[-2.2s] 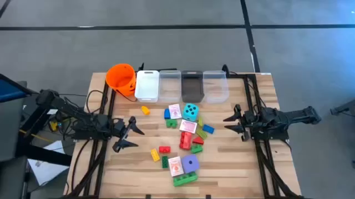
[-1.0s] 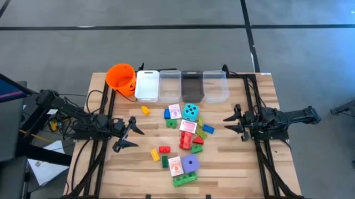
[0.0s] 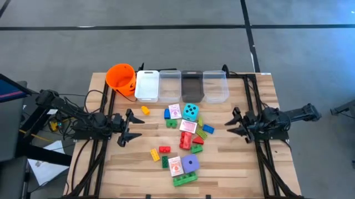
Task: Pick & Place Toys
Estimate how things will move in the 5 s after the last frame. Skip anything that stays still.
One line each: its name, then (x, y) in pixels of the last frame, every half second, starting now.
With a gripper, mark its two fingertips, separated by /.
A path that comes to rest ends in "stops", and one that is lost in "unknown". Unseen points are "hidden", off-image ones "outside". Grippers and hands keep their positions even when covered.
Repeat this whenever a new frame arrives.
robot's right gripper: (227, 132)/(224, 127) (223, 138)/(221, 133) (214, 151)/(214, 145) (202, 153)/(202, 147) (204, 163)/(200, 150) (203, 167)/(196, 153) (200, 166)/(194, 151) (198, 167)/(192, 152) (195, 168)/(190, 154) stops

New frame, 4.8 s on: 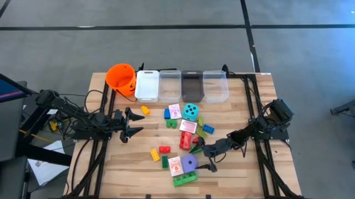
purple die: (189, 164) (189, 164) (189, 164) (189, 164) (188, 143) (188, 122) (187, 102) (186, 92) (183, 99) (184, 97) (190, 83)
robot's right gripper: (195, 168)/(189, 153) (195, 168)/(189, 153) (196, 170)/(190, 155) (196, 169)/(191, 154) (192, 164)/(188, 151) (185, 155)/(185, 142) (190, 101)/(198, 91) (187, 100)/(192, 89) (188, 107)/(189, 95) (188, 103)/(190, 92) (191, 89)/(197, 79)

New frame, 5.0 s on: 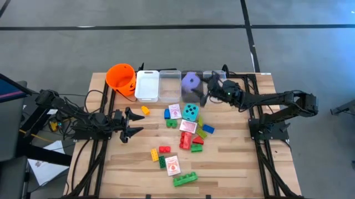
purple die: (191, 82) (196, 75) (195, 84) (194, 81) stops
robot's right gripper: (192, 87)/(198, 78) (197, 79)/(204, 70) (195, 82)/(203, 72) (188, 104)/(192, 94) (188, 123)/(189, 111) (187, 126)/(190, 112) (187, 126)/(189, 111) (192, 119)/(198, 106) (201, 127)/(206, 113) (202, 119)/(207, 107) (193, 118)/(198, 107)

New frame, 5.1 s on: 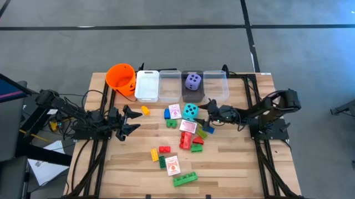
robot's right gripper: (193, 118)/(197, 107) (191, 116)/(197, 105) (190, 118)/(195, 107) (189, 116)/(194, 107) (189, 108)/(194, 101) (190, 115)/(193, 107) (190, 116)/(192, 106) (190, 119)/(193, 106) (192, 111)/(197, 98) (193, 112)/(197, 99) (195, 121)/(197, 109)

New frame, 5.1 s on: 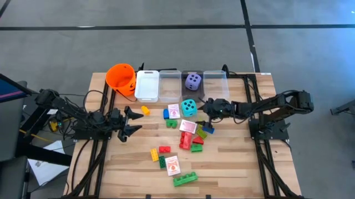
teal die: (189, 108) (189, 108) (189, 108) (188, 108) (183, 109) (179, 110) stops
pink-white card box: (174, 112) (174, 112) (174, 112) (174, 112) (169, 111) (165, 111) stops
small blue block: (166, 114) (166, 114) (166, 114) (166, 114) (160, 114) (156, 114) stops
robot's right gripper: (195, 121)/(197, 109) (195, 119)/(199, 108) (194, 119)/(199, 110) (192, 117)/(198, 108) (181, 134)/(182, 123) (180, 122)/(186, 110) (181, 112)/(189, 102) stops

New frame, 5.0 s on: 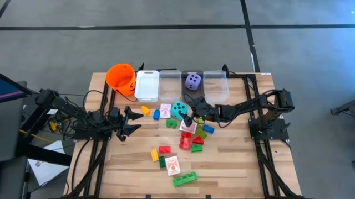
purple die: (193, 82) (193, 82) (193, 82) (193, 82) (193, 82) (193, 82) (193, 82) (193, 84) (194, 86) (195, 87) (196, 91)
teal die: (179, 110) (179, 110) (179, 110) (179, 110) (178, 109) (177, 108) (186, 96) (186, 95) (187, 94) (191, 91) (195, 89)
dark gray container: (192, 86) (192, 86) (192, 86) (192, 86) (192, 86) (192, 86) (192, 87) (192, 89) (191, 92) stops
robot's right gripper: (179, 113)/(187, 103) (179, 113)/(187, 103) (180, 113)/(188, 103) (178, 116)/(185, 105) (173, 118)/(180, 107) (176, 116)/(182, 107) (186, 93)/(195, 85) (188, 93)/(195, 85) (186, 100)/(194, 90) (190, 101)/(197, 89) (193, 92)/(201, 81)

